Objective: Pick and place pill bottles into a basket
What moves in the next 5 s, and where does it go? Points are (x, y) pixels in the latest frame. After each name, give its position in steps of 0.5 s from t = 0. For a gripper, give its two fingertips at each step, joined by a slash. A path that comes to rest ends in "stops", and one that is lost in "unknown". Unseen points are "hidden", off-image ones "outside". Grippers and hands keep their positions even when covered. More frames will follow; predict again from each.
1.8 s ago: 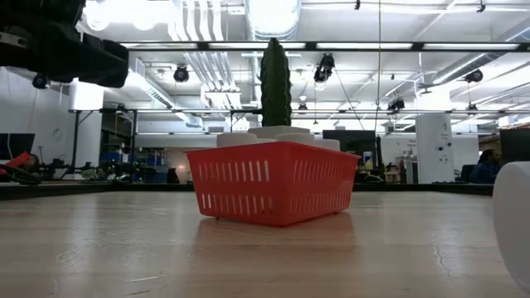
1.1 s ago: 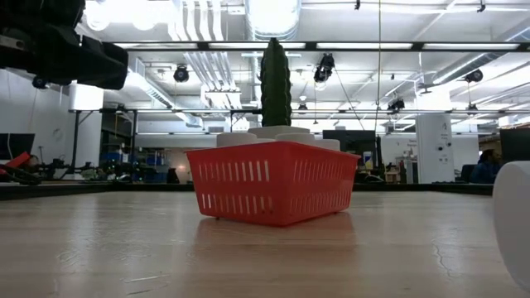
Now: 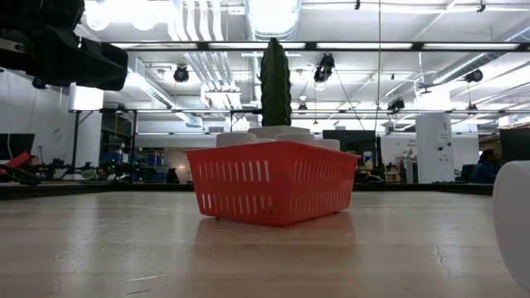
white pill bottle: (527, 227) (527, 227) (527, 227) (527, 227) (527, 227) (527, 227) (527, 227) (528, 223) (503, 178) (379, 35) (319, 33)
robot's left gripper: (118, 70)/(118, 70) (118, 70)/(118, 70) (118, 70)/(118, 70) (118, 70)/(118, 70) (118, 70)/(118, 70) (118, 70)/(118, 70) (118, 70)/(118, 70) (118, 70)/(118, 70) (102, 44)/(102, 44) (109, 13)/(101, 11) outside
robot's right gripper: outside outside outside outside outside outside outside outside outside (396, 67)/(385, 84) (267, 40)/(270, 51)

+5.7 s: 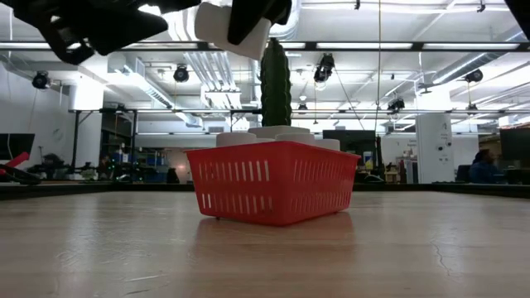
white pill bottle: (235, 30) (233, 30) (230, 30) (229, 30) (232, 28) (230, 36) (210, 43) (187, 40) (169, 34) (166, 31) (166, 31)
robot's left gripper: outside/(168, 22) (213, 6)/(190, 43) outside/(202, 37) (221, 2)/(204, 40) (222, 14)/(213, 34) (222, 24)/(213, 44) (206, 35)/(196, 51) (172, 25)/(159, 35) (161, 23)/(146, 31) stops
robot's right gripper: (237, 44)/(240, 52) (234, 44)/(237, 52) (231, 44)/(234, 52) (229, 44)/(232, 52) (232, 43)/(234, 52) (218, 37)/(226, 52) (224, 19)/(236, 43) (277, 13)/(279, 36) (313, 65)/(312, 66) (324, 184)/(324, 184) (304, 206)/(304, 206)

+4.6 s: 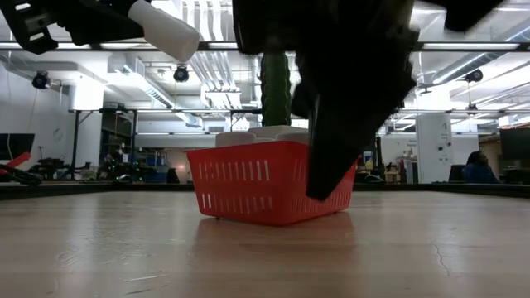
white pill bottle: (166, 31) (166, 31) (166, 30) (166, 30) (165, 30) (163, 34) (162, 28) (190, 31) (195, 57) (200, 83) (206, 99)
red plastic basket: (273, 181) (267, 181) (260, 182) (257, 181) stops
white pill bottle: (237, 172) (225, 172) (214, 173) (214, 175) (219, 175) stops
white pill bottle: (295, 173) (283, 173) (265, 174) (251, 175) stops
white pill bottle: hidden (317, 174) (306, 174) (294, 175) stops
robot's left gripper: (161, 20)/(146, 28) (161, 20)/(146, 28) (161, 19)/(146, 27) (161, 19)/(146, 27) (160, 23)/(144, 31) (159, 23)/(144, 31) (157, 18)/(142, 26) (185, 22)/(172, 27) (210, 62)/(197, 64) (208, 77)/(190, 75) (210, 89)/(191, 86)
robot's right gripper: (317, 194)/(317, 194) (296, 204)/(296, 204) (269, 194)/(269, 194) (234, 181)/(234, 181) (231, 181)/(231, 181) (232, 127)/(232, 127) (288, 49)/(288, 49) (351, 39)/(351, 39) (382, 49)/(382, 49) (383, 57)/(383, 57) (385, 64)/(385, 64)

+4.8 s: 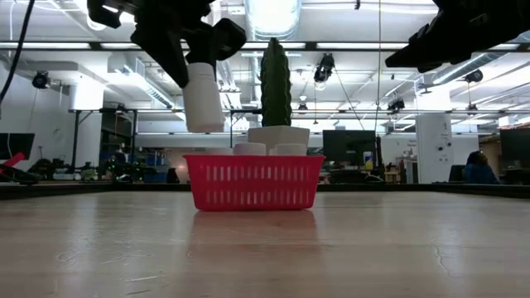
white pill bottle: (203, 99) (211, 99) (213, 122) (213, 143) (217, 152) (218, 171) (217, 175) stops
robot's left gripper: (209, 88)/(190, 86) (216, 89)/(197, 86) (220, 109)/(202, 107) (219, 132)/(201, 131) (222, 138)/(204, 137) (227, 152)/(202, 151) (234, 119)/(210, 116) outside outside (140, 12)/(139, 12) (131, 56)/(130, 56)
robot's right gripper: (385, 64)/(385, 64) (385, 64)/(385, 64) (385, 65)/(385, 65) (386, 68)/(386, 68) (388, 73)/(388, 73) (392, 87)/(392, 87) (390, 82)/(390, 82) (388, 66)/(388, 66) (405, 52)/(405, 52) (433, 55)/(433, 55) (447, 53)/(447, 53)

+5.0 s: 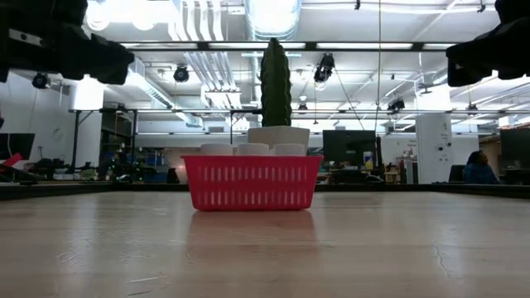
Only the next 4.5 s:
robot's left gripper: (131, 56)/(130, 56) (114, 66)/(114, 66) stops

